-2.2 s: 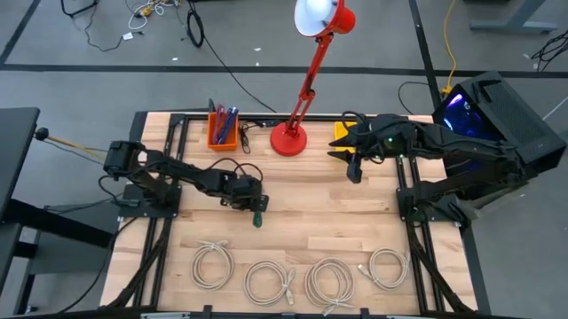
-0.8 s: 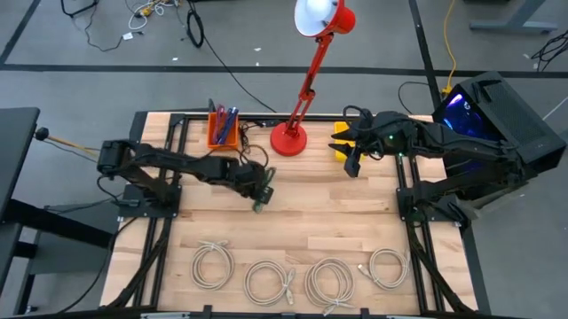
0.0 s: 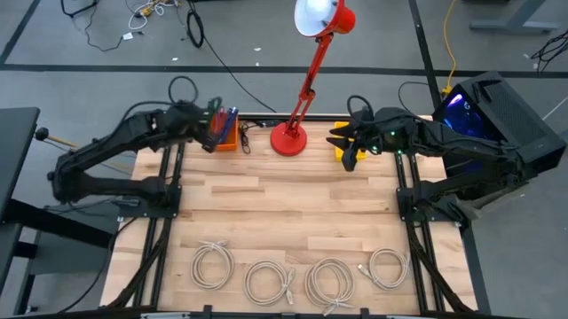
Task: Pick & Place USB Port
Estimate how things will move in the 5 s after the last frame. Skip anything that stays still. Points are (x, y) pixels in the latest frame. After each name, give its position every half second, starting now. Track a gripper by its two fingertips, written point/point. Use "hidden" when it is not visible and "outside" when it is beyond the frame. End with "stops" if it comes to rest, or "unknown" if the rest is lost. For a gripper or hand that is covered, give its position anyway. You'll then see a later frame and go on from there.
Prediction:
green utility knife: (213, 114) (212, 113) (214, 113) (221, 121) (222, 124) stops
robot's left gripper: (209, 126)/(209, 126) (211, 123)/(211, 123) (216, 123)/(216, 123) (223, 127)/(223, 127) (219, 129)/(224, 130) (224, 132)/(228, 134) (204, 204)/(206, 208) (212, 246)/(213, 252) (222, 247)/(219, 256) stops
robot's right gripper: (327, 139)/(330, 132) (319, 139)/(322, 133) (313, 143)/(316, 137) (313, 144)/(316, 137) (313, 144)/(316, 137) (315, 148)/(318, 141) (316, 149)/(319, 142) (316, 151)/(318, 144) stops

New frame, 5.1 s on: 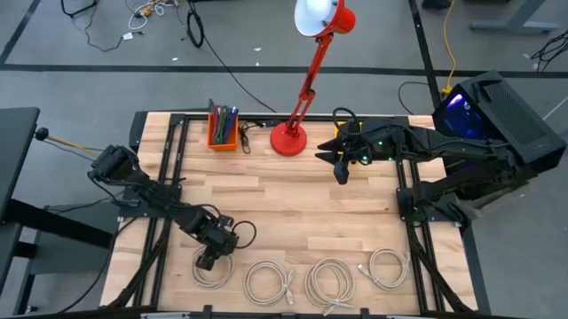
coiled beige USB cable: (212, 264) (243, 229) (286, 152) (297, 140) (294, 145) (297, 142) (318, 130) (336, 119) (348, 110) (355, 128) (357, 130)
robot's left gripper: (224, 245)/(221, 253) (232, 222)/(232, 224) (273, 134)/(274, 135) (288, 126)/(289, 126) (284, 126)/(284, 127) (289, 127)/(289, 127) (288, 121)/(290, 125) (283, 124)/(285, 127) (280, 128)/(281, 131) stops
robot's right gripper: (316, 154)/(318, 148) (316, 152)/(319, 145) (316, 155)/(318, 148) (317, 147)/(319, 140) (314, 145)/(316, 138) (310, 142)/(310, 141) (319, 130)/(320, 129) (351, 119)/(352, 118) (360, 112)/(361, 111) (368, 133)/(368, 132) (372, 137)/(373, 137)

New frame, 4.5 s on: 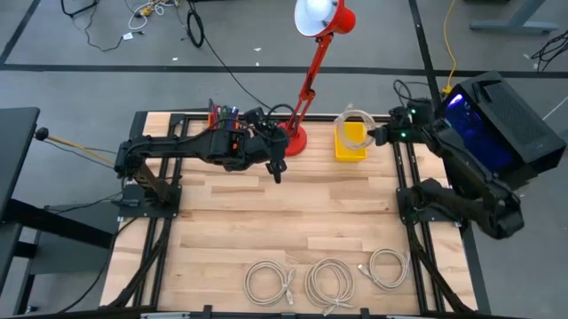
robot's right gripper: (368, 133)/(368, 132) (372, 137)/(373, 137) (370, 137)/(371, 137) (369, 140)/(369, 140) (367, 138)/(369, 138) (363, 133)/(368, 134) (368, 137)/(373, 137) (368, 136)/(374, 136) (372, 124)/(377, 124) (373, 149)/(376, 146) (362, 147)/(361, 144)

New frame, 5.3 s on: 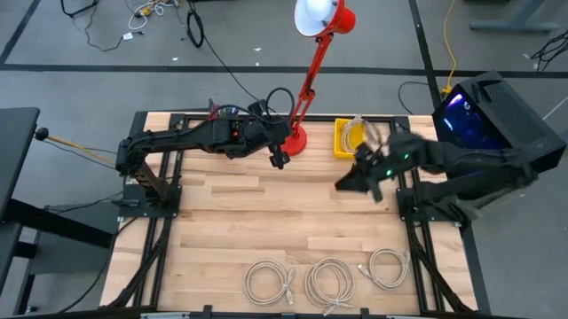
coiled beige USB cable: (387, 269) (387, 269) (387, 269) (387, 269) (387, 265) (384, 261) (367, 243) (340, 218) (322, 179) (341, 134) (355, 115)
robot's right gripper: (336, 188)/(335, 185) (355, 236)/(356, 234) (382, 256)/(384, 253) (389, 254)/(393, 251) (390, 255)/(396, 249) (392, 253)/(396, 250) (383, 249)/(383, 249) (347, 222)/(347, 222) (326, 180)/(326, 180) (355, 129)/(355, 129) (366, 108)/(366, 108)

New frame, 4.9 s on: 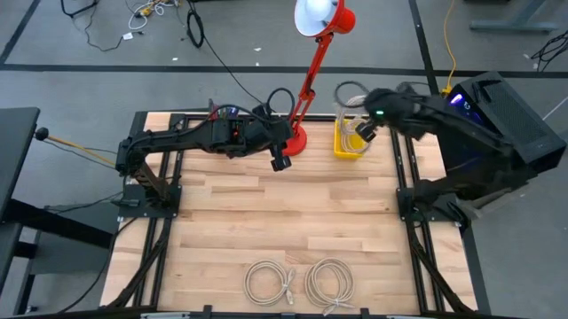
coiled beige USB cable: (355, 113) (357, 120) (356, 128) (355, 136) (372, 134) (377, 133) (368, 126) (368, 124) (367, 123) (362, 130) (359, 132)
robot's right gripper: (372, 107)/(372, 107) (370, 101)/(370, 101) (366, 121)/(366, 121) (366, 128)/(366, 128) (390, 129)/(390, 129) (388, 129)/(388, 129) (380, 120)/(380, 120) (379, 118)/(379, 118) (378, 119)/(380, 118) (378, 118)/(381, 116) (377, 117)/(383, 113)

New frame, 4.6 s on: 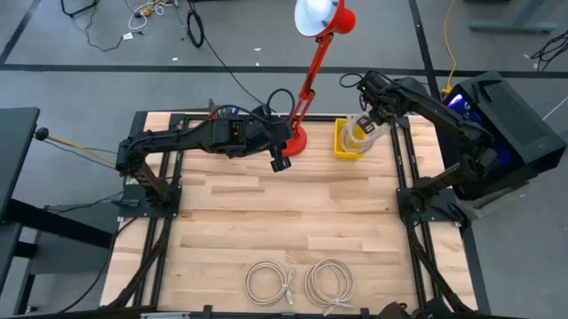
coiled beige USB cable: (329, 284) (329, 284) (329, 284) (329, 284) (329, 284) (329, 284) (326, 287) (322, 260) (342, 196) (367, 147) (363, 137)
robot's left gripper: (288, 133)/(289, 136) (287, 131)/(288, 134) (279, 127)/(280, 130) (270, 138)/(271, 141) (268, 136)/(269, 139) (268, 136)/(269, 140) (268, 137)/(269, 141) (268, 137)/(269, 141) (271, 137)/(272, 141) (275, 135)/(276, 138) (277, 134)/(278, 137)
robot's right gripper: (378, 118)/(382, 115) (376, 117)/(382, 113) (345, 152)/(349, 148) (334, 215)/(337, 210) (343, 254)/(347, 250) (345, 267)/(349, 263) (339, 275)/(342, 271) (338, 252)/(338, 252) (363, 185)/(363, 185) (402, 135)/(402, 135) (389, 124)/(389, 124)

